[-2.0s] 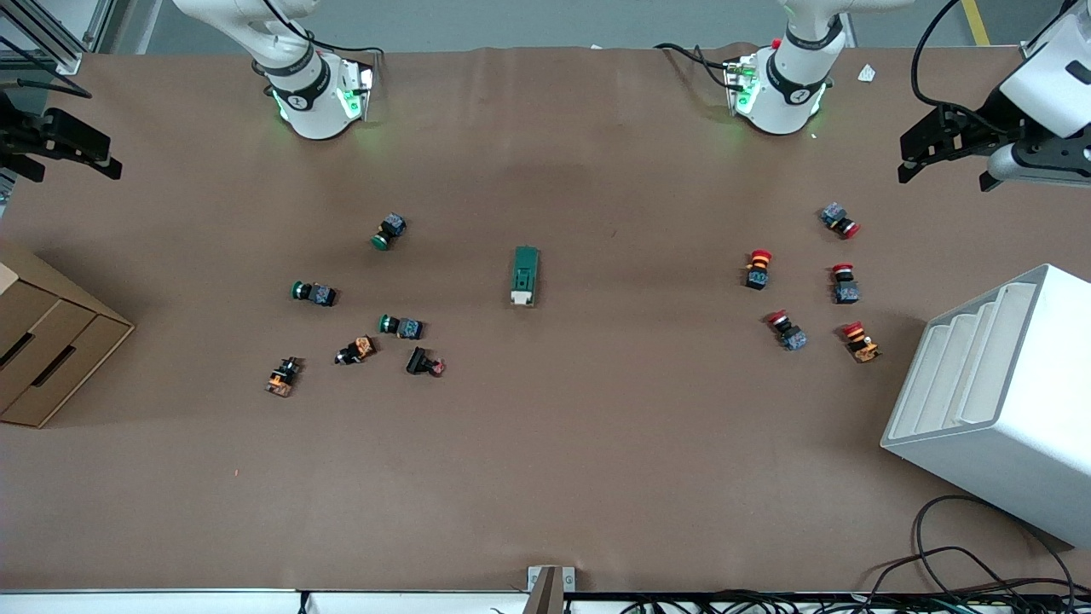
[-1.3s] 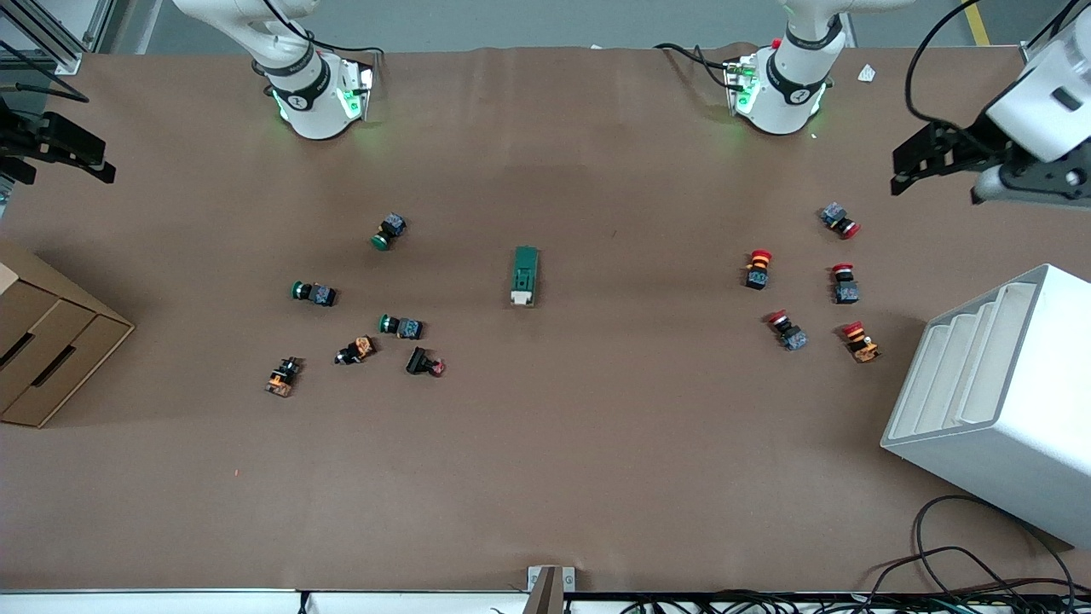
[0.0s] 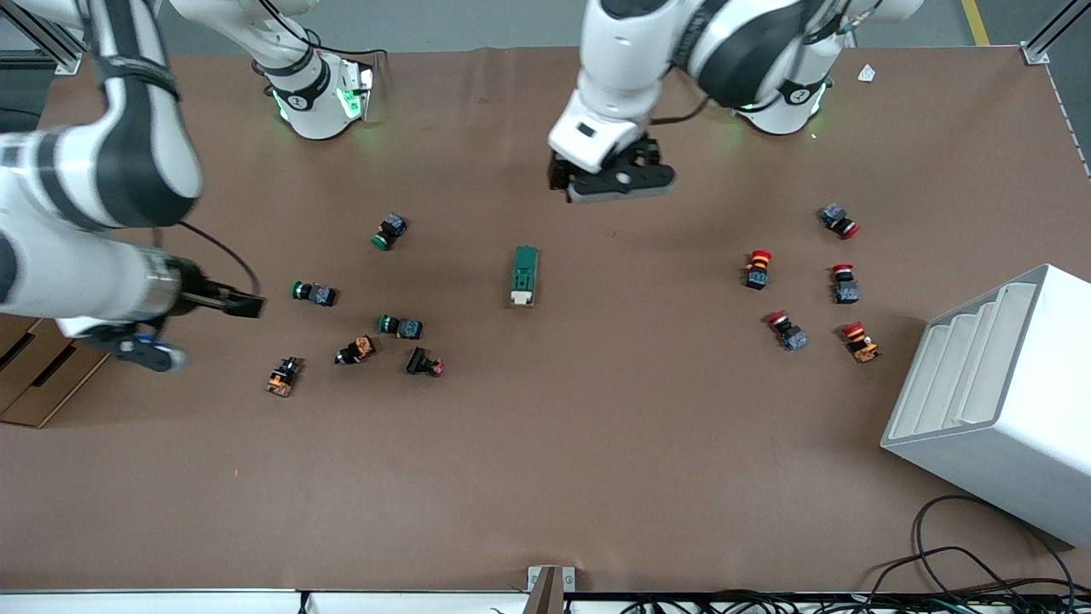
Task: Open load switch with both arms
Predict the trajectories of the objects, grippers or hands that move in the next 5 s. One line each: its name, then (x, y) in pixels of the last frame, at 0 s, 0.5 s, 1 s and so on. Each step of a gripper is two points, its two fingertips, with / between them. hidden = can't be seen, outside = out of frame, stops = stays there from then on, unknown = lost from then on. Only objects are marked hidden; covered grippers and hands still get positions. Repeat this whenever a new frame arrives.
robot's left gripper: (569, 198)/(626, 192) (521, 212)/(569, 201) (502, 228)/(545, 217) (495, 235)/(537, 230) (508, 244)/(549, 244) stops
robot's right gripper: (209, 282)/(262, 302) (336, 279)/(374, 315) (419, 287)/(444, 328) (484, 291)/(496, 335) (512, 281)/(515, 325) (516, 260)/(520, 302) (517, 248)/(523, 292) (519, 235)/(525, 279) (514, 223)/(523, 267) (513, 217)/(524, 260) (511, 212)/(521, 254)

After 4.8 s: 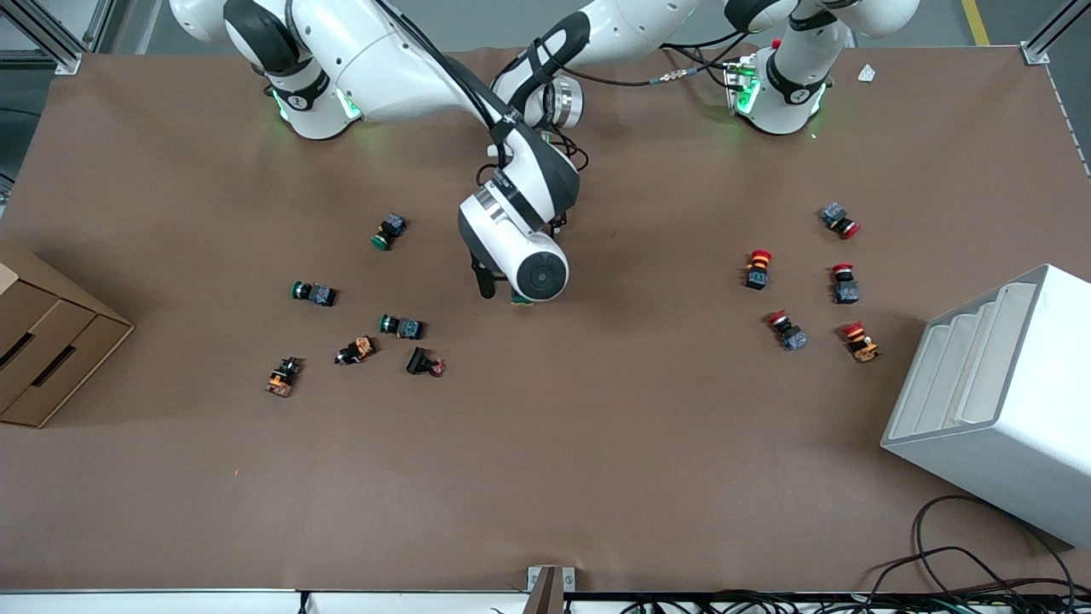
robot's left gripper: (510, 245)/(551, 245) (510, 246)/(550, 246) (510, 246)/(550, 246) (510, 246)/(550, 246) (509, 246)/(550, 245) (501, 240)/(541, 235) (494, 231)/(537, 222) (517, 246)/(564, 233) (565, 269)/(620, 250) (669, 299)/(732, 281) (819, 272)/(892, 265)
robot's right gripper: (512, 213)/(522, 255) (510, 212)/(520, 254) (504, 212)/(515, 253) (447, 247)/(471, 287) (329, 299)/(375, 329) (196, 323)/(254, 337) (127, 325)/(188, 333) (98, 315)/(163, 320) (70, 300)/(138, 303) (61, 282)/(131, 285) (56, 279)/(127, 283)

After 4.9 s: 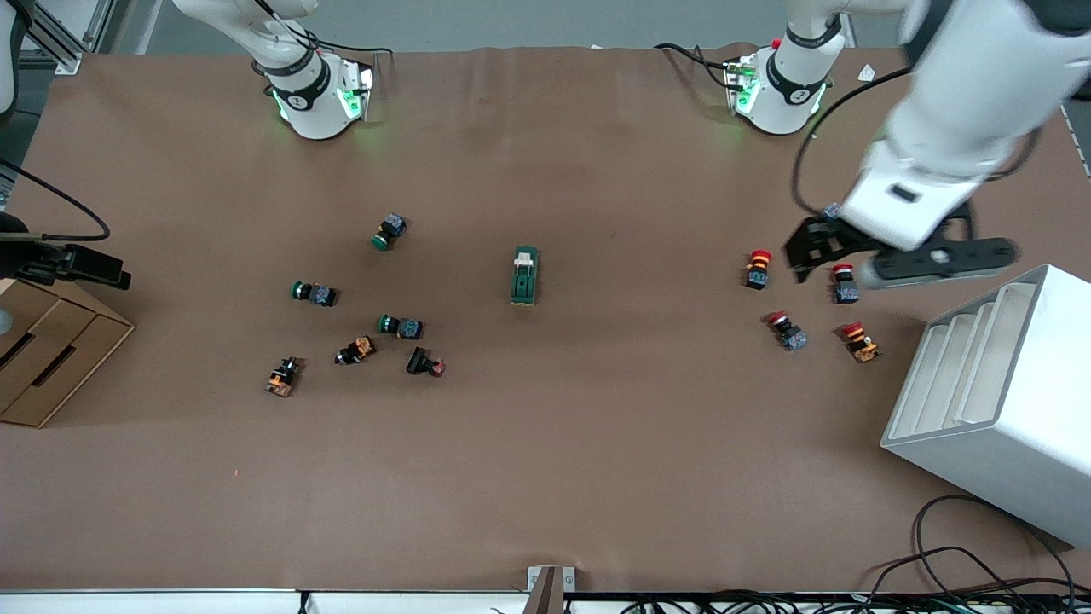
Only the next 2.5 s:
robot's left gripper: (800, 277)/(873, 269) (909, 240)/(986, 240) (935, 202)/(1012, 204) (915, 173)/(988, 179) (891, 156)/(964, 160) (890, 153)/(962, 156)
robot's right gripper: (56, 279)/(127, 283) (61, 270)/(130, 274) (64, 260)/(131, 263) (62, 249)/(130, 253) (46, 228)/(117, 231) (40, 193)/(115, 195)

